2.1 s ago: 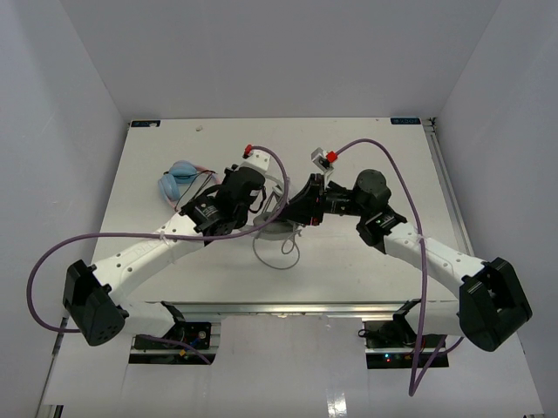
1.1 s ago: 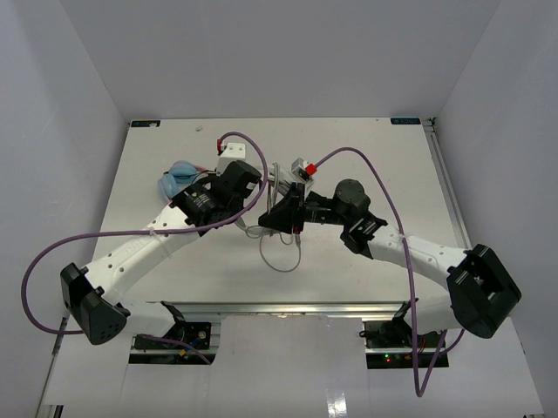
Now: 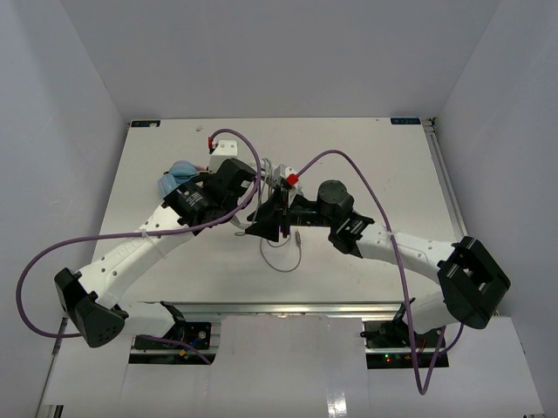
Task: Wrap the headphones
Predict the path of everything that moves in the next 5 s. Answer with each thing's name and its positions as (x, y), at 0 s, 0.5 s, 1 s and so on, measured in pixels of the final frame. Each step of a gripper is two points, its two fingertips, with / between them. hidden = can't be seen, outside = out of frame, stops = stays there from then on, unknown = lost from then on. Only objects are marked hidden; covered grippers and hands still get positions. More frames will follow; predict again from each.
white-grey wired headphones: (265, 190) (264, 187) (264, 184) (268, 165) (282, 135) (290, 140) (280, 138) (274, 137) (275, 146) (271, 165) (274, 160)
robot's left gripper: (220, 195)/(224, 195) (220, 193)/(224, 193) (219, 191)/(223, 191) (225, 168)/(230, 168) (251, 135)/(255, 135) (245, 149)/(250, 148) (233, 151)/(237, 151) (224, 145)/(228, 144) (229, 156)/(233, 155) (231, 175)/(235, 175) (237, 171)/(240, 170)
robot's right gripper: (245, 230)/(246, 219) (244, 225)/(248, 213) (246, 210)/(247, 207) (249, 182)/(249, 182) (265, 160)/(266, 160) (263, 183)/(269, 175) (280, 183)/(280, 183) (286, 197)/(286, 197) (288, 198)/(288, 198) (290, 205)/(292, 204) (277, 221)/(280, 217)

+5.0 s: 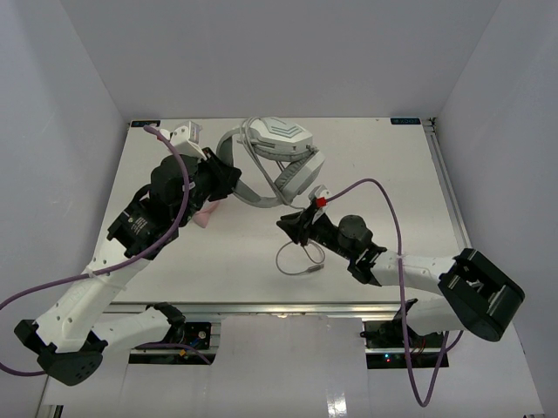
white-grey wired headphones: (274, 160) (286, 199) (284, 220) (280, 220) (274, 212) (272, 201) (266, 191) (268, 186) (270, 181) (273, 173) (277, 165)
robot's left gripper: (237, 171)/(241, 170) (256, 189)/(259, 189) (248, 197)/(252, 199) (241, 198)/(244, 200) (233, 183)/(236, 185) (226, 173)/(229, 175) (225, 171)/(228, 173) (230, 187)/(233, 187) (232, 184)/(236, 184) (233, 180)/(237, 179) (236, 178)/(239, 177)
robot's right gripper: (277, 221)/(280, 217) (282, 217)/(282, 217) (292, 173)/(292, 173) (297, 188)/(297, 188) (296, 190)/(296, 190) (292, 189)/(292, 189) (280, 199)/(280, 198) (267, 212)/(267, 212) (265, 221)/(265, 220) (269, 225)/(269, 225) (274, 231)/(274, 230)

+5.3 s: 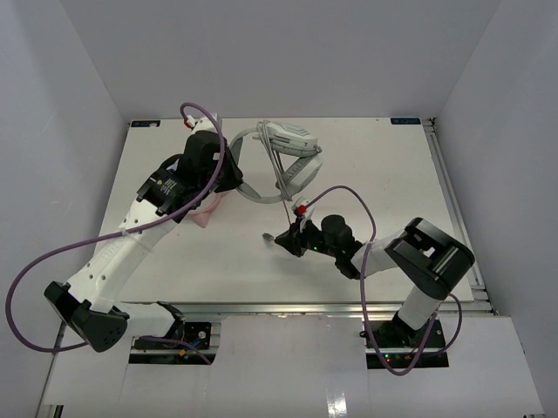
white-grey wired headphones: (279, 160) (279, 179) (280, 207) (277, 225) (272, 228) (271, 227) (274, 222) (273, 216) (274, 213) (273, 214) (271, 219)
robot's left gripper: (238, 174)/(242, 173) (239, 184)/(243, 183) (252, 198)/(255, 200) (251, 191)/(253, 194) (249, 183)/(251, 187) (248, 177)/(250, 181) (253, 170)/(255, 174) (250, 164)/(252, 168) (242, 172)/(244, 175) (239, 179)/(241, 182) (242, 181)/(244, 184)
robot's right gripper: (275, 239)/(275, 238) (283, 232)/(283, 232) (302, 206)/(302, 206) (306, 211)/(306, 211) (303, 227)/(303, 227) (302, 224)/(302, 224) (300, 218)/(300, 218) (295, 206)/(295, 206) (295, 193)/(295, 193) (291, 196)/(291, 196) (294, 201)/(294, 201)

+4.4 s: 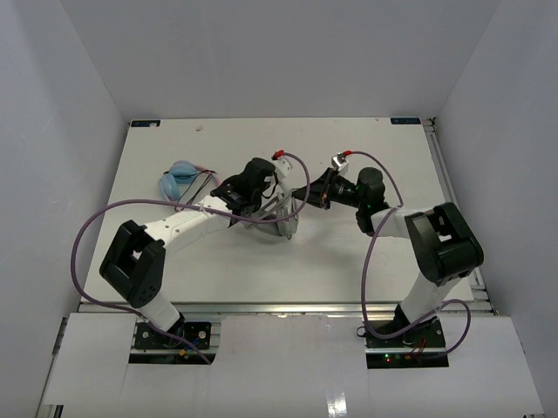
robot's left gripper: (239, 176)/(241, 179) (242, 182)/(244, 185) (245, 182)/(247, 185) (247, 185)/(250, 188) (248, 186)/(251, 191) (247, 193)/(253, 203) (242, 186)/(255, 208) (241, 187)/(254, 209) (240, 188)/(254, 210) (240, 179)/(256, 200) (235, 166)/(255, 184)
robot's right gripper: (292, 193)/(292, 193) (293, 200)/(293, 200) (296, 199)/(296, 199) (297, 197)/(297, 197) (299, 199)/(299, 199) (300, 200)/(300, 200) (302, 197)/(302, 198) (309, 193)/(307, 200) (322, 174)/(318, 185) (322, 180)/(319, 191) (322, 181)/(321, 192)

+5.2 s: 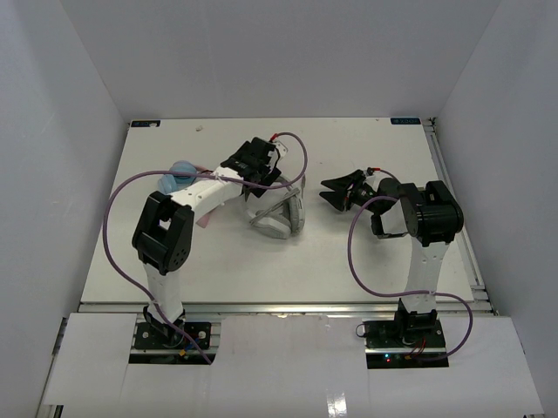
robot's left gripper: (234, 167)/(254, 185) (238, 179)/(256, 198) (240, 185)/(259, 203) (240, 186)/(260, 202) (239, 184)/(260, 200) (247, 165)/(271, 179) (252, 168)/(277, 176) (263, 211)/(284, 222) (260, 212)/(280, 225) (256, 207)/(276, 224) (256, 207)/(276, 224)
robot's right gripper: (322, 182)/(321, 192) (323, 183)/(322, 192) (323, 182)/(323, 190) (323, 183)/(323, 190) (323, 183)/(324, 189) (324, 181)/(327, 186) (323, 171)/(336, 172) (323, 210)/(346, 208) (330, 218)/(353, 216) stops

